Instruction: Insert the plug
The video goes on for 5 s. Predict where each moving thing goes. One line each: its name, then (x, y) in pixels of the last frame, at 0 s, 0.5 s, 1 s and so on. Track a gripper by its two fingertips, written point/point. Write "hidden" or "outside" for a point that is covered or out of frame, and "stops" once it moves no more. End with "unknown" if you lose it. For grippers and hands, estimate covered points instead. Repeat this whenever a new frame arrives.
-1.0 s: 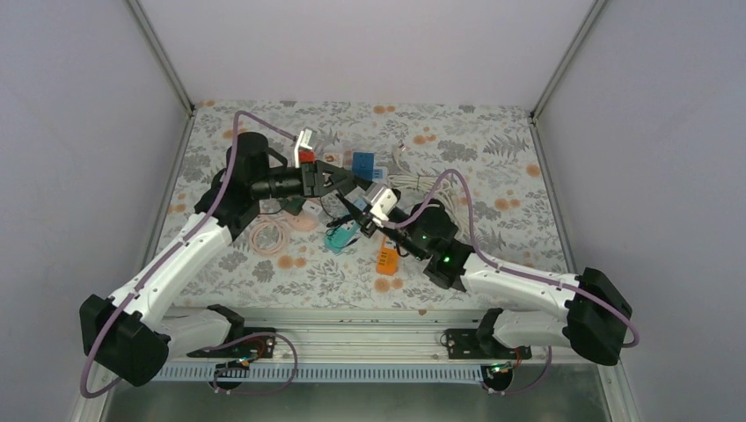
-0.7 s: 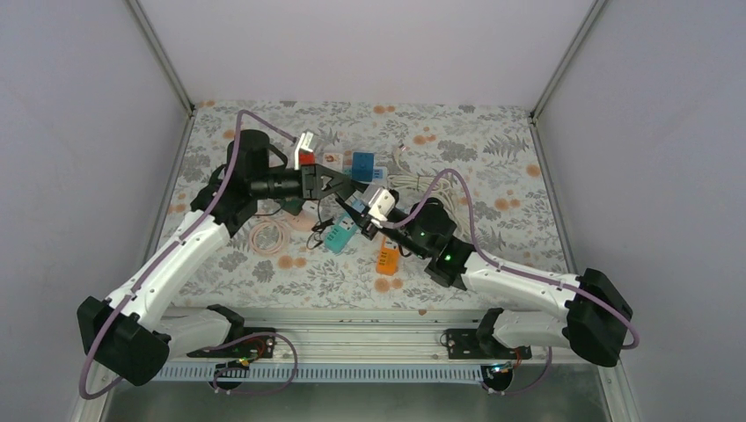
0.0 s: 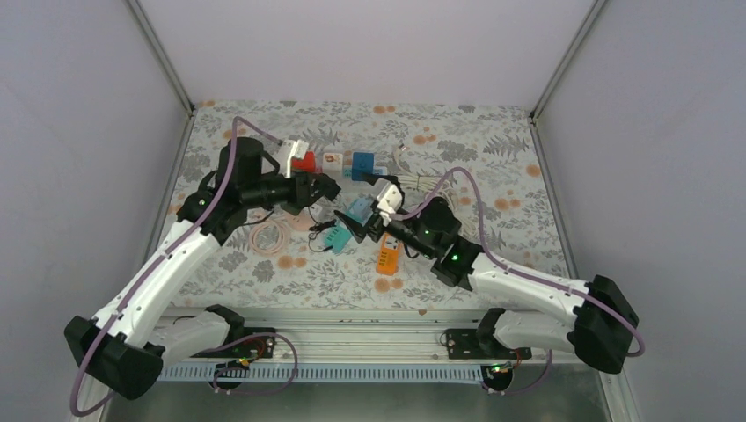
black plug adapter: (330, 189) (321, 224) (331, 226) (341, 229) (348, 231) (349, 230) (352, 228) (354, 223) (356, 216) stops
robot's left gripper: (327, 181)/(333, 183) (323, 211)/(332, 214) (340, 214)/(349, 218) (348, 211)/(356, 216) (349, 213)/(357, 218) (350, 214)/(358, 219) (353, 211)/(360, 215) (356, 209)/(364, 214) (354, 206)/(367, 212) (316, 164)/(352, 172) (235, 161)/(278, 158)
robot's right gripper: (335, 211)/(362, 175) (371, 207)/(402, 183) (386, 206)/(418, 188) (388, 207)/(420, 191) (392, 205)/(425, 191) (389, 207)/(423, 194) (390, 206)/(424, 194) (396, 201)/(432, 193) (403, 196)/(440, 192) (407, 190)/(445, 189) (444, 184)/(482, 193)

